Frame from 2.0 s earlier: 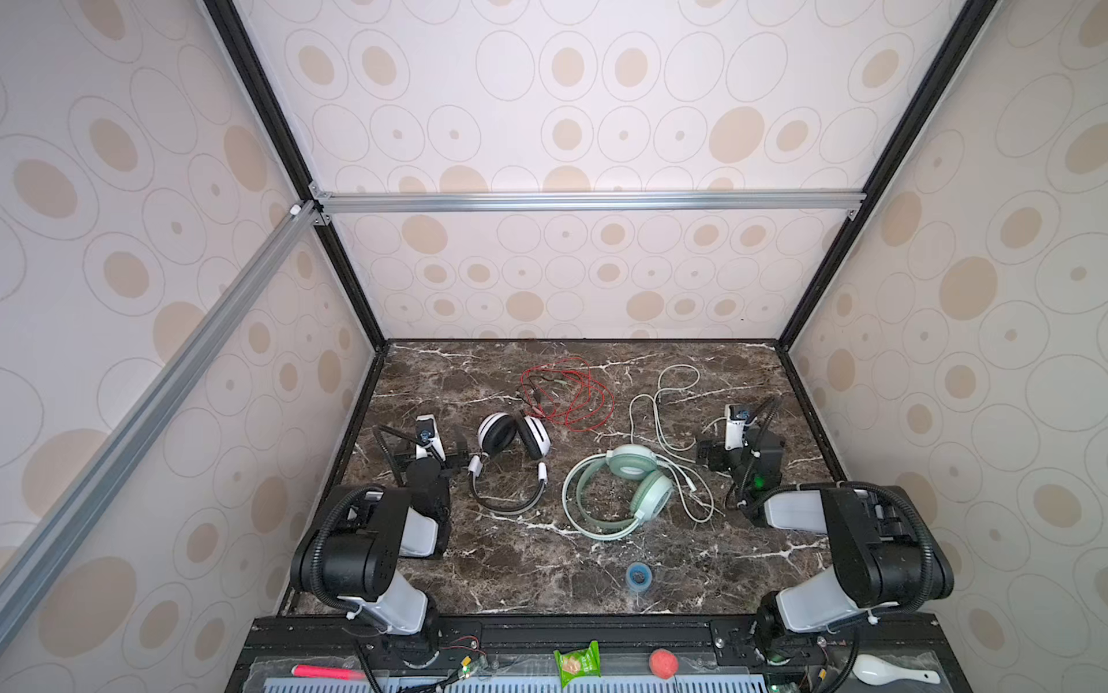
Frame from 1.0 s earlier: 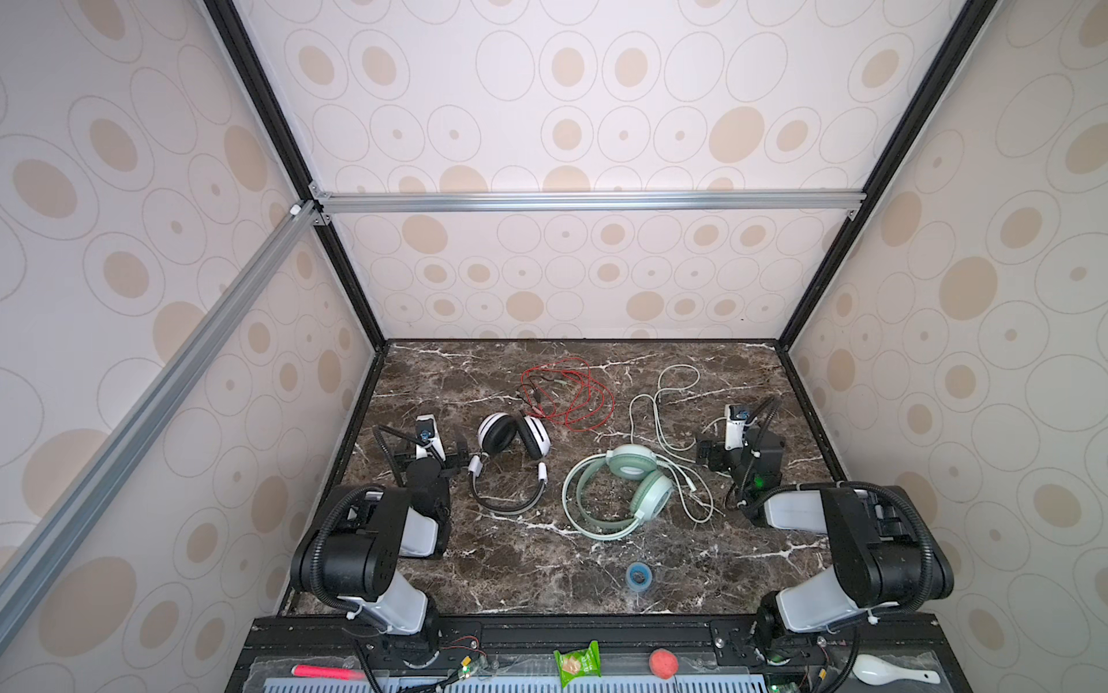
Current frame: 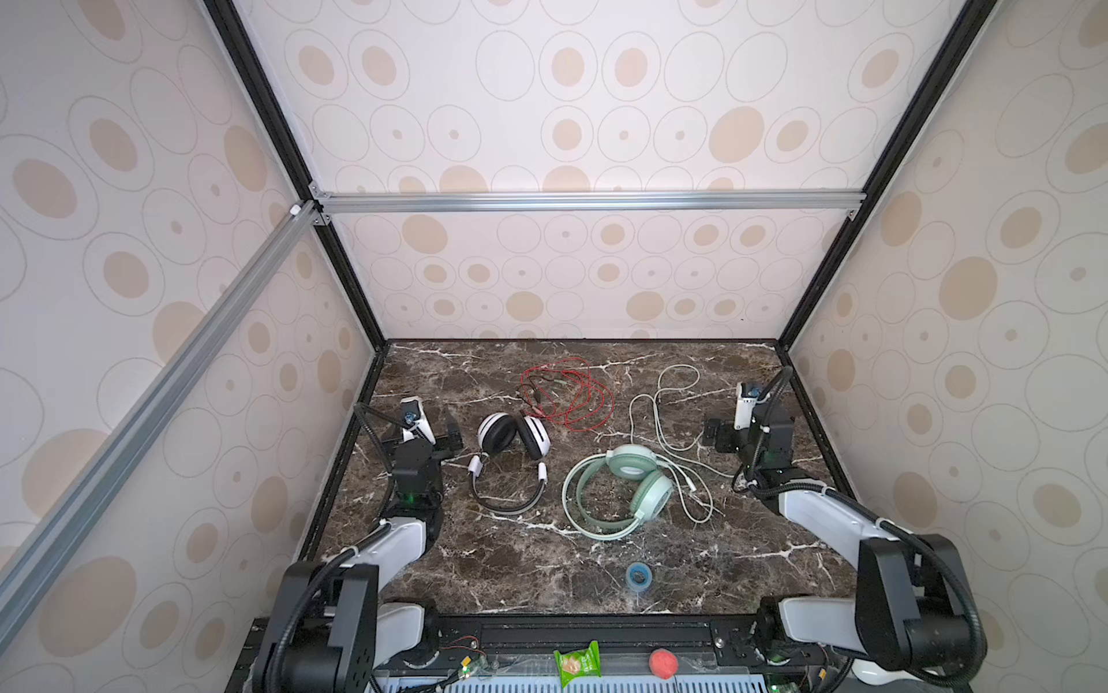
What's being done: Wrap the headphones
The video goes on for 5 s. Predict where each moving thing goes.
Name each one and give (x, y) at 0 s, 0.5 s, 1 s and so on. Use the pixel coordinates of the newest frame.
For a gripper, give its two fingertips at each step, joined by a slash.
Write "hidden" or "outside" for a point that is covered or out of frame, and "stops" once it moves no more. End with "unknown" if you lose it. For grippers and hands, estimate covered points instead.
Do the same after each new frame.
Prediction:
white and black headphones: (511, 457) (511, 457) (511, 457) (511, 457) (513, 454) (527, 441) (542, 447) (542, 447) (542, 447) (543, 442) (547, 417)
robot's left gripper: (402, 421)/(447, 411) (453, 418)/(491, 405) (475, 483)/(512, 463) (471, 514)/(502, 486) (484, 500)/(500, 484) (482, 461)/(483, 460) (499, 454)/(499, 454) (475, 442)/(514, 434) (491, 487)/(521, 463) (500, 486)/(513, 475) (497, 467)/(498, 467)
robot's right gripper: (706, 417)/(748, 417) (693, 424)/(736, 431) (654, 431)/(699, 433) (634, 419)/(676, 411) (633, 417)/(671, 403) (641, 398)/(682, 382) (636, 391)/(675, 375) (636, 392)/(674, 377) (640, 406)/(677, 391) stops

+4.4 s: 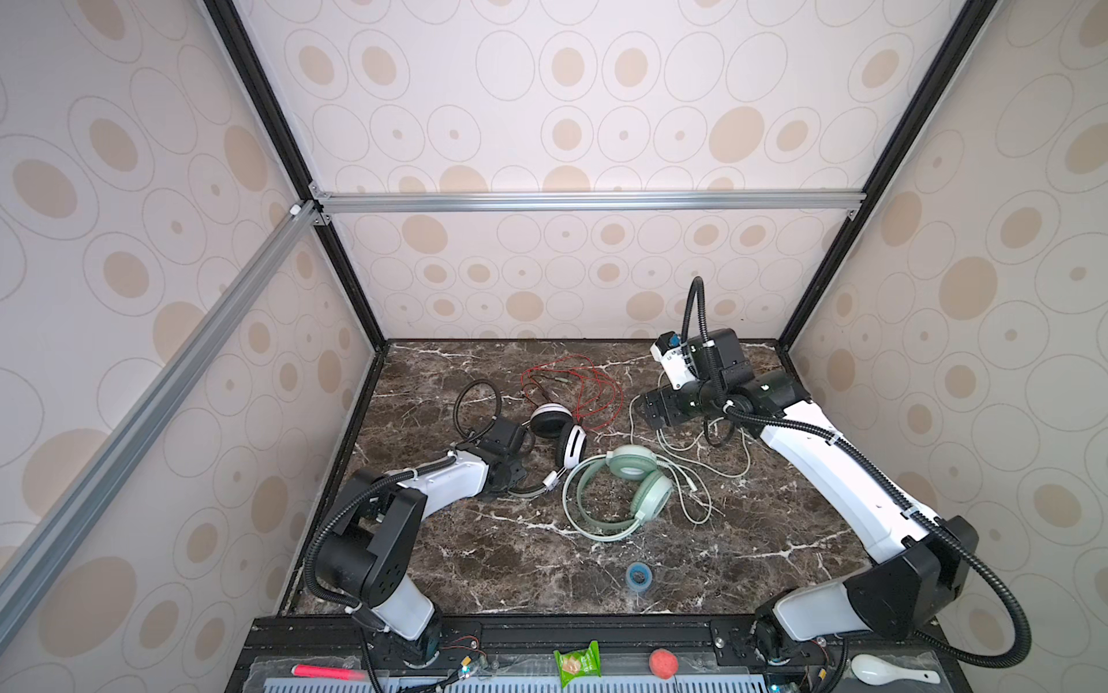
white and black headphones: (542, 447) (546, 422) (551, 397) (554, 382) (556, 406) (558, 429) (557, 441) (554, 445) (551, 442) (556, 400) (545, 407)
robot's left gripper: (498, 488)/(515, 473) (500, 476)/(500, 476) (491, 407)/(492, 407) (492, 358)/(493, 358) (503, 376)/(504, 376) (518, 382)/(519, 383) (520, 392)/(521, 393) (519, 392)/(520, 393) (495, 391)/(538, 407) (467, 418)/(511, 411) (437, 439)/(473, 413)
robot's right gripper: (636, 407)/(672, 393) (638, 410)/(674, 395) (639, 414)/(671, 394) (639, 403)/(658, 381) (625, 380)/(643, 365) (569, 383)/(585, 375) (555, 395)/(565, 390) (556, 396)/(562, 394) (555, 400)/(563, 397) (557, 370)/(569, 364) (542, 382)/(554, 371)

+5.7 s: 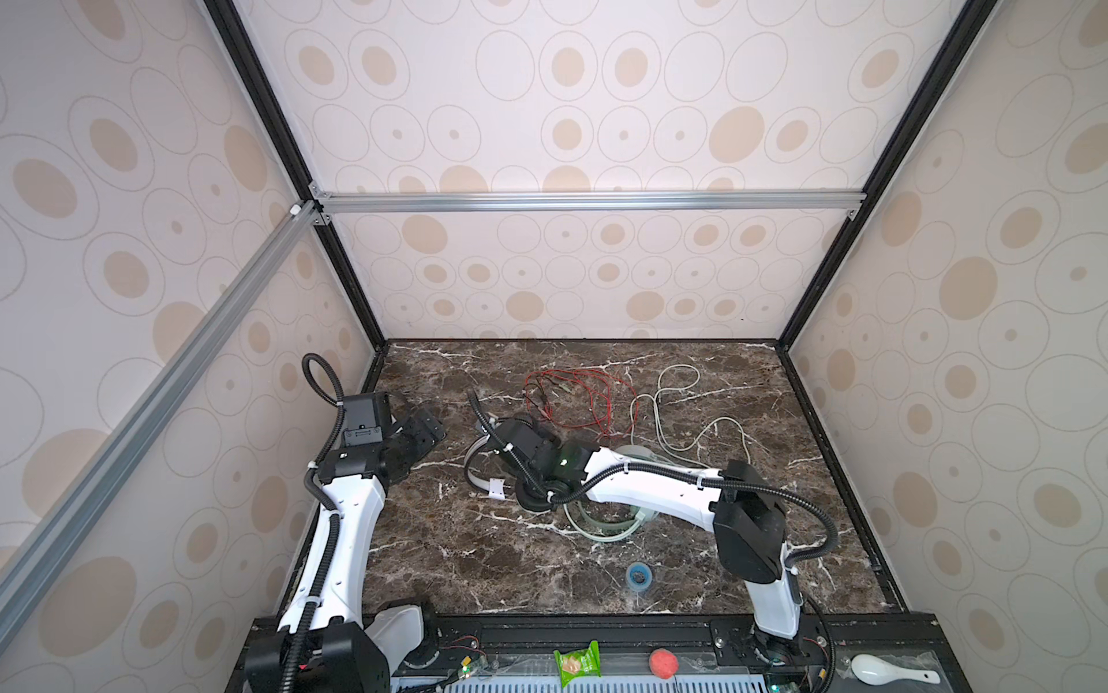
white and black headphones: (521, 471) (527, 505) (540, 439) (545, 439) (545, 433) (547, 430) (544, 430) (525, 429) (504, 409) (530, 378) (528, 372)
robot's left gripper: (415, 455)/(442, 424) (422, 481)/(448, 449) (425, 453)/(449, 429) (478, 433)/(491, 395) (505, 403)/(509, 364) (513, 406)/(514, 368) (518, 401)/(518, 372) (518, 376)/(517, 374) (517, 368)/(517, 367) (550, 364)/(550, 364) (554, 367)/(555, 367)
robot's right gripper: (518, 442)/(524, 433) (520, 465)/(524, 459) (540, 401)/(545, 397) (552, 398)/(557, 395) (556, 394)/(561, 391) (559, 393)/(565, 390) (563, 398)/(568, 395) (557, 409)/(568, 402) (570, 411)/(592, 390) (562, 408)/(572, 389) (558, 410)/(566, 392)

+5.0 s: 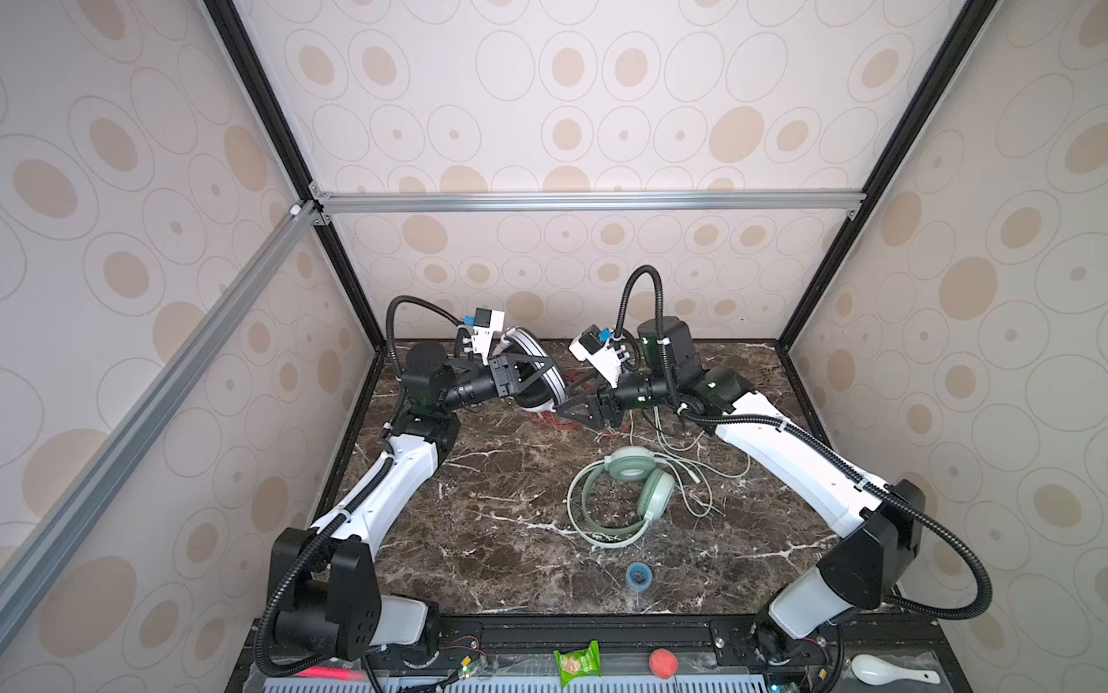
white and black headphones: (528, 372) (537, 375) (542, 375) (565, 381) (585, 391) (573, 418) (548, 436) (537, 437) stops
robot's left gripper: (554, 367)/(555, 367) (559, 370)/(559, 370) (561, 370)/(561, 370) (562, 371)/(562, 371) (470, 399)/(495, 378) (417, 456)/(450, 430) (424, 476)/(458, 450) (428, 480)/(460, 456) (449, 475)/(478, 455) (468, 439)/(497, 426) (472, 441)/(497, 433)
robot's right gripper: (558, 410)/(566, 392) (577, 411)/(588, 388) (561, 406)/(569, 387) (551, 408)/(552, 405) (552, 397)/(553, 397) (521, 427)/(521, 427) (499, 442)/(504, 441) (494, 437)/(513, 430) (564, 386)/(598, 375) (611, 425)/(645, 409) (622, 415)/(661, 402)

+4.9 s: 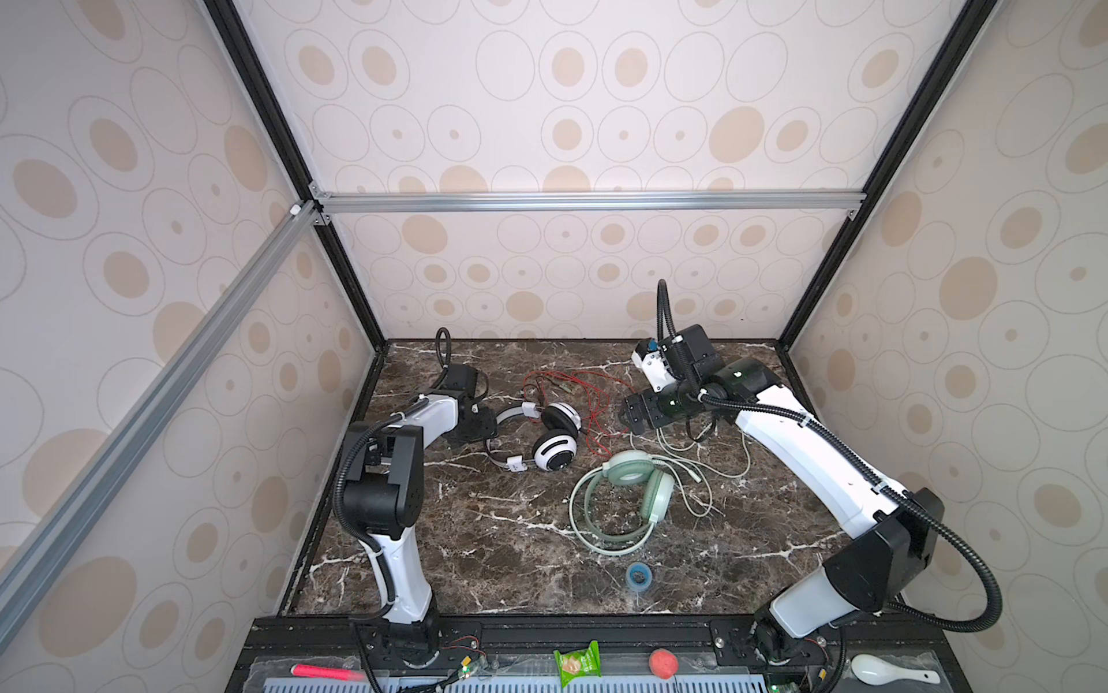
white and black headphones: (537, 437) (537, 437) (535, 434) (524, 402) (519, 353) (521, 337) (528, 319) (536, 290) (533, 301) (510, 323) (503, 372)
robot's left gripper: (472, 439)/(497, 430) (475, 441)/(493, 437) (487, 440)/(488, 440) (472, 402)/(473, 402) (455, 335)/(456, 335) (453, 330)/(454, 329) (458, 319)/(459, 319) (467, 281)/(468, 280) (464, 291)/(464, 290) (439, 329)/(440, 329) (441, 374)/(442, 374)
robot's right gripper: (620, 418)/(658, 403) (625, 409)/(660, 398) (625, 408)/(657, 398) (625, 409)/(653, 398) (620, 404)/(642, 388) (603, 397)/(618, 379) (584, 388)/(595, 374) (578, 380)/(587, 370) (584, 377)/(584, 377) (623, 374)/(623, 374) (615, 366)/(615, 366)

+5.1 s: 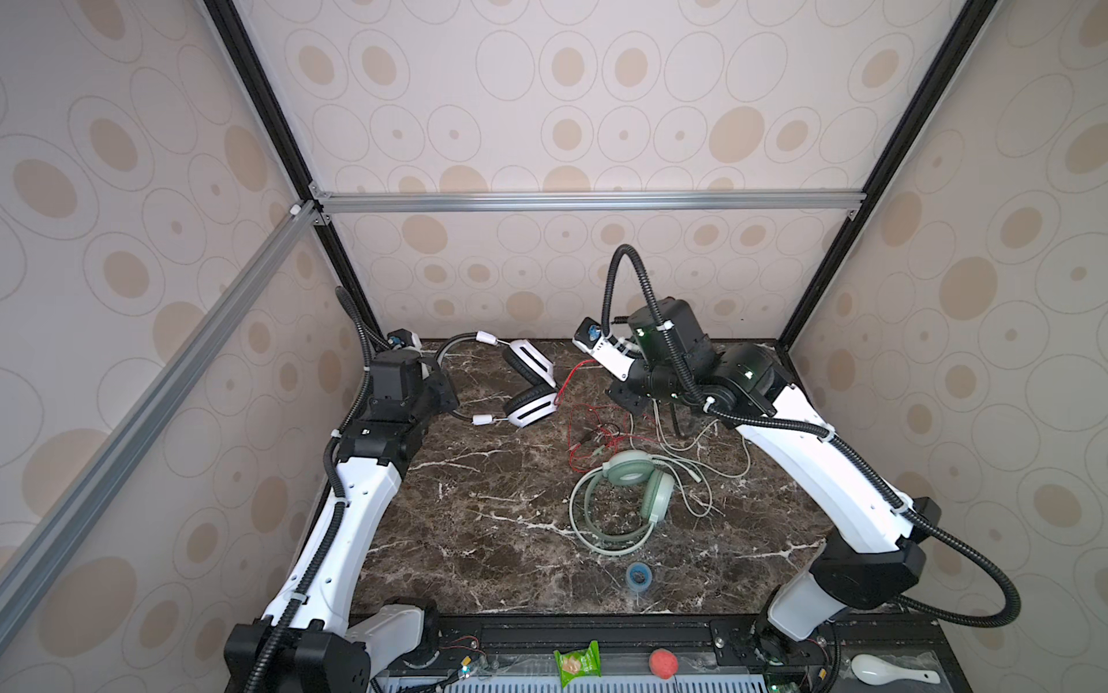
white and black headphones: (504, 379) (525, 400) (544, 427) (551, 433) (553, 420) (552, 395) (545, 359) (542, 350) (537, 334) (515, 314) (479, 305)
red cable: (592, 418) (580, 424) (590, 427) (591, 430) (587, 423) (580, 413) (575, 409) (571, 407) (568, 402) (565, 398) (551, 397)
robot's left gripper: (444, 378)/(445, 378) (467, 381)/(468, 380) (493, 395)/(494, 395) (503, 402)/(504, 402) (509, 391)/(509, 391) (502, 364)/(503, 364) (491, 334)/(492, 334) (489, 334)/(489, 334) (482, 330)/(483, 330) (463, 322)/(464, 321) (426, 336)/(426, 335)
robot's right gripper: (607, 369)/(607, 369) (566, 362)/(566, 362) (574, 366)/(581, 358) (574, 372)/(594, 354) (576, 380)/(603, 360) (577, 396)/(602, 374) (572, 415)/(591, 394) (553, 406)/(571, 389) (538, 398)/(550, 390) (542, 399)/(542, 399) (552, 416)/(552, 415)

